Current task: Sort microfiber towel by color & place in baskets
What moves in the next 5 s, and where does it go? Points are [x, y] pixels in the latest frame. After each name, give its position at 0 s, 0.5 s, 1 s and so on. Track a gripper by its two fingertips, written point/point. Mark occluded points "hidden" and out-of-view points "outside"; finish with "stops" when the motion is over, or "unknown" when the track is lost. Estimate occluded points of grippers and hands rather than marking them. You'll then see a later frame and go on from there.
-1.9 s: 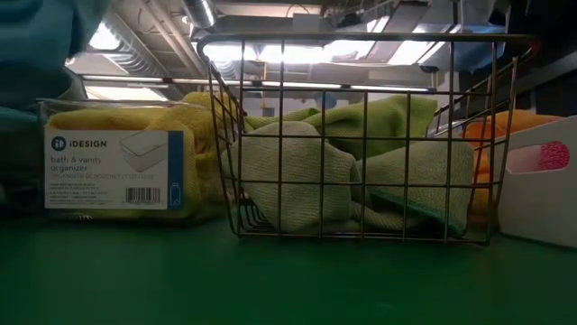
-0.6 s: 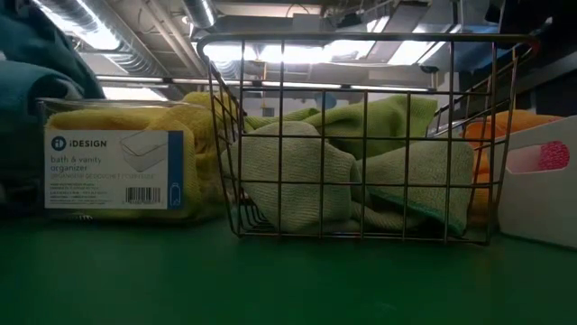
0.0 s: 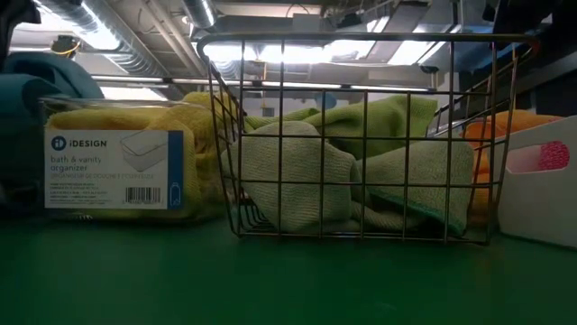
blue microfiber towel: [38, 92] [36, 99] [32, 101] [31, 103] [27, 96] [27, 96] [23, 97] [17, 103] [11, 104] stops
left gripper: outside [0, 77]/[7, 72] [2, 95]/[14, 92] [0, 90]/[9, 87] outside [74, 45]/[83, 47] [61, 114]/[74, 114] [33, 119]/[46, 119] [28, 110]/[40, 110] [67, 70]/[78, 70] [119, 30]/[128, 30]
right gripper: outside outside outside outside outside outside outside outside outside [461, 52]/[471, 52] [405, 64]/[416, 66]

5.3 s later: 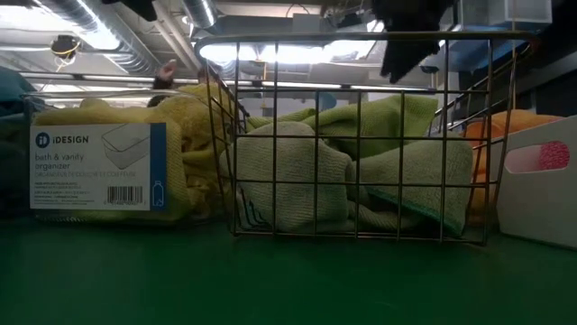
green microfiber towel: hidden hidden hidden hidden hidden hidden hidden hidden hidden [362, 108] [335, 77]
left gripper: [147, 20]/[155, 20] [147, 19]/[156, 19] [149, 20]/[157, 20] [156, 24]/[163, 24] [157, 27]/[165, 27] [158, 27]/[165, 27] [158, 27]/[165, 27] [158, 27]/[165, 27] [155, 19]/[163, 19] outside outside
right gripper: [382, 76]/[394, 83] [398, 111]/[416, 116] [412, 143]/[434, 146] [422, 158]/[442, 161] [417, 147]/[439, 149] [410, 152]/[435, 153] [402, 161]/[431, 162] [400, 168]/[423, 168] [404, 149]/[416, 149] [384, 100]/[395, 100] [361, 36]/[371, 36]

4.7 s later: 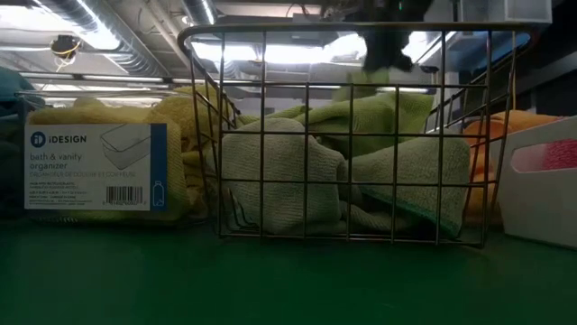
green microfiber towel: [362, 108] [317, 56] [316, 63] [320, 88] [321, 94] [325, 98] stops
left gripper: outside outside outside outside outside outside outside [101, 40]/[148, 15] [92, 63]/[138, 35] [91, 80]/[141, 55] [92, 89]/[145, 66]
right gripper: [371, 76]/[382, 76] [353, 9]/[364, 9] [353, 4]/[364, 4] [352, 51]/[375, 45] [343, 54]/[377, 58] outside outside [406, 25]/[437, 54] [423, 54]/[454, 80] [424, 70]/[465, 88] [440, 75]/[483, 98]

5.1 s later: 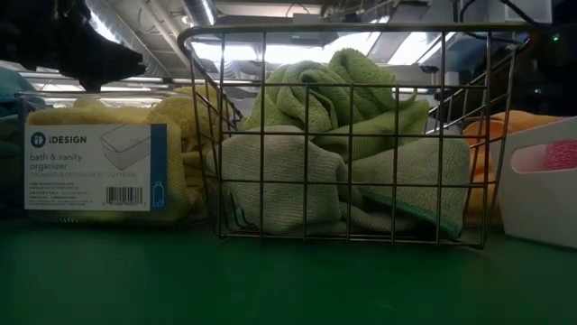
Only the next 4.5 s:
right gripper: [444, 76]/[487, 99] [469, 83]/[505, 107] [479, 87]/[512, 110] [481, 91]/[514, 114] [475, 92]/[510, 116] [468, 93]/[506, 116] [462, 94]/[501, 116] stops

